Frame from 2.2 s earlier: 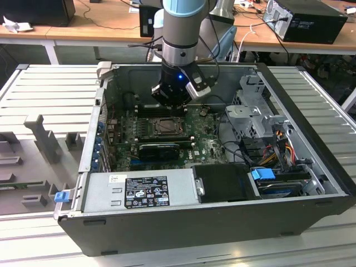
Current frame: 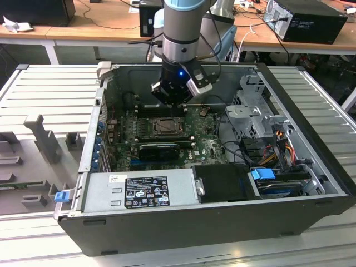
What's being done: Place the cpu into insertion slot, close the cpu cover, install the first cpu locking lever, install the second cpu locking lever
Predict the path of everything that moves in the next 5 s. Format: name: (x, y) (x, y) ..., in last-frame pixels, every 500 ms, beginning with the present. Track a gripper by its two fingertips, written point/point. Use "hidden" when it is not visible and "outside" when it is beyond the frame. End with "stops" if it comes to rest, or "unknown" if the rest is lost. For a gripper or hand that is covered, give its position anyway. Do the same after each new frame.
gripper: (174, 114)/(173, 114) (174, 116)/(174, 116) (174, 117)/(174, 117) (174, 118)/(174, 118) (174, 118)/(174, 118) (175, 118)/(174, 118) (175, 122)/(175, 122) (175, 126)/(175, 126) (175, 128)/(175, 128) (174, 129)/(174, 129) (172, 129)/(172, 129)

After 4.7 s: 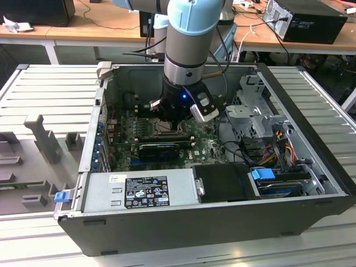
metal cpu locking lever: (168, 129) (168, 130) (167, 131) (167, 132) (166, 133) (166, 134) (166, 135) (166, 136) (166, 136) hidden hidden
gripper: (174, 129)/(174, 129) (171, 129)/(171, 129) (168, 130)/(167, 130) (163, 131)/(163, 131) (159, 132)/(159, 132) (158, 133)/(158, 133) (158, 136)/(157, 136) (156, 137)/(156, 137) (155, 137)/(155, 137) stops

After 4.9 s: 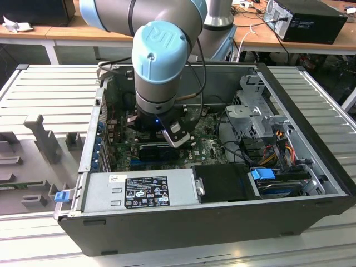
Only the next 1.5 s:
gripper: (153, 136)/(153, 136) (153, 136)/(152, 136) (152, 132)/(152, 132) (152, 126)/(152, 126)

